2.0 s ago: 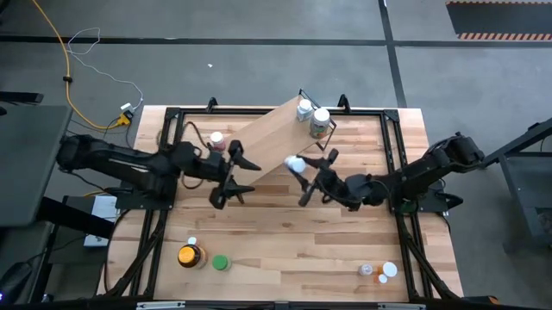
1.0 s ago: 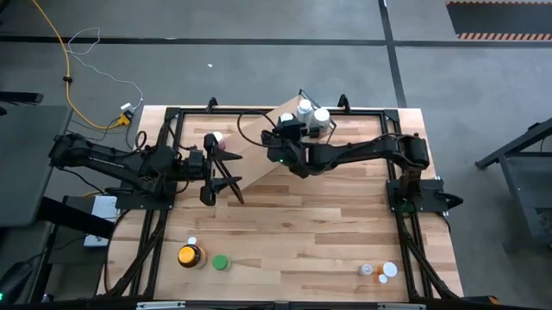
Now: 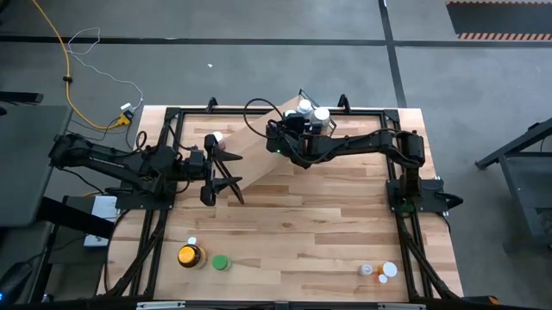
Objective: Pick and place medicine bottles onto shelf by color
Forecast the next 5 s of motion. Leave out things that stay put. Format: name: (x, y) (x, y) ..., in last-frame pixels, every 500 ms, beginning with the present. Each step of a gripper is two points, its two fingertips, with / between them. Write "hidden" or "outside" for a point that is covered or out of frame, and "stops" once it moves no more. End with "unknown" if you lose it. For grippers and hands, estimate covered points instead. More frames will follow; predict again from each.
robot's right gripper: (285, 115)/(295, 115) (281, 120)/(292, 118) (282, 117)/(296, 115) (279, 119)/(297, 116) (273, 123)/(292, 120) (267, 146)/(283, 133) (299, 167)/(307, 151) (325, 157)/(326, 156) (287, 150)/(287, 150) (278, 135)/(278, 135) (282, 125)/(282, 125)

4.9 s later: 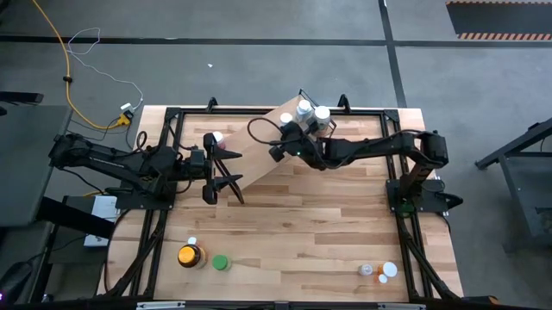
robot's left gripper: (242, 156)/(243, 175) (242, 156)/(243, 175) (243, 157)/(243, 175) (244, 158)/(245, 177) (249, 160)/(250, 180) (236, 206)/(233, 225) (214, 235)/(211, 254) (200, 246)/(197, 266) (197, 241)/(194, 262) (190, 242)/(186, 263) (193, 239)/(190, 260)
robot's right gripper: (281, 127)/(281, 127) (283, 118)/(283, 118) (282, 161)/(282, 161) (308, 187)/(308, 187) (303, 169)/(303, 169) stops

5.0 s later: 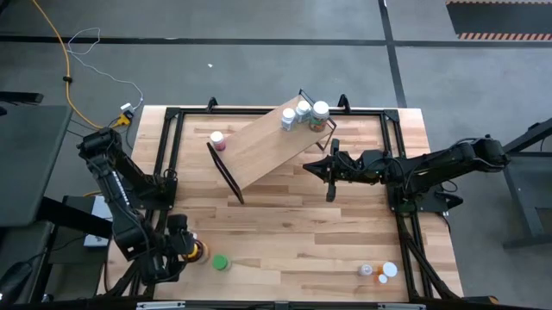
amber bottle with yellow cap: (195, 251) (199, 248) (203, 244) (203, 244) (202, 242) (206, 230) (213, 213) (219, 195) (233, 158) stops
robot's left gripper: (193, 239)/(190, 260) (199, 234)/(196, 255) (201, 232)/(198, 253) (201, 230)/(198, 251) (202, 229)/(198, 250) (202, 229)/(199, 248) (202, 232)/(199, 245) (207, 196)/(206, 211) (226, 142)/(228, 156) stops

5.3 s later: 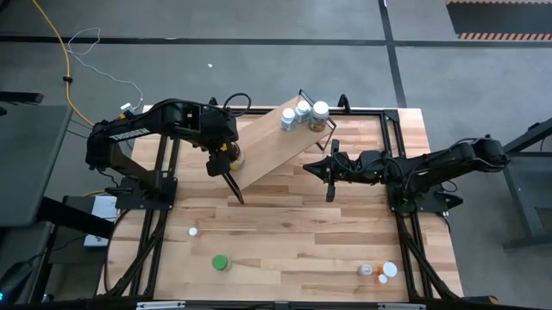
robot's left gripper: (226, 142)/(228, 156) (224, 134)/(228, 154) (222, 118)/(229, 141) (229, 167)/(232, 191) (224, 199)/(220, 221) (199, 223)/(197, 243) (194, 227)/(192, 247) (198, 223)/(197, 243) (205, 231)/(194, 247) (210, 230)/(195, 241) (211, 233)/(198, 238)

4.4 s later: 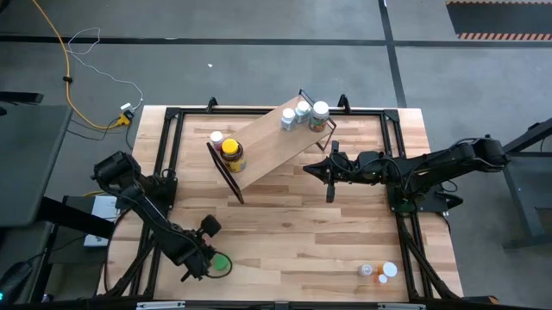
slim pink bottle with white cap: hidden hidden hidden hidden hidden hidden (250, 185) (254, 169) (258, 156) stops
robot's left gripper: (209, 230)/(195, 242) (211, 233)/(197, 239) (209, 234)/(201, 236) (209, 233)/(204, 236) (209, 219)/(205, 224) (237, 202)/(235, 210) (257, 183)/(256, 191) (262, 159)/(261, 167) (265, 152)/(264, 159) stops
robot's right gripper: (303, 168)/(303, 168) (303, 168)/(303, 168) (303, 169)/(303, 169) (303, 169)/(303, 169) (303, 169)/(303, 169) (303, 168)/(303, 168) (302, 169)/(302, 169) (295, 181)/(296, 172) (272, 178)/(282, 159) (263, 172)/(276, 157) (262, 174)/(276, 159)

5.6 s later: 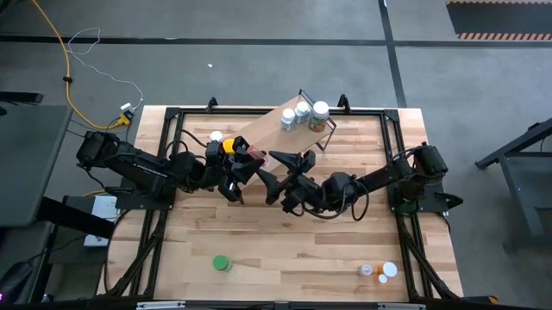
slim pink bottle with white cap: (258, 155) (258, 156) (260, 155) (272, 160) (297, 173) (315, 189) (305, 213) (301, 217) (297, 222) (293, 226) (292, 225)
robot's left gripper: (265, 153)/(264, 159) (265, 153)/(264, 159) (265, 152)/(264, 161) (262, 148)/(260, 166) (258, 154)/(260, 177) (266, 187)/(266, 208) (277, 212)/(275, 231) (285, 221)/(282, 238) (290, 225)/(287, 242) (290, 227)/(288, 237) (290, 227)/(289, 233)
robot's right gripper: (255, 169)/(269, 153) (259, 162)/(265, 154) (259, 160)/(265, 154) (269, 148)/(275, 142) (296, 148)/(301, 141) (316, 195)/(318, 187) (302, 222)/(301, 215) (295, 231)/(294, 223) stops

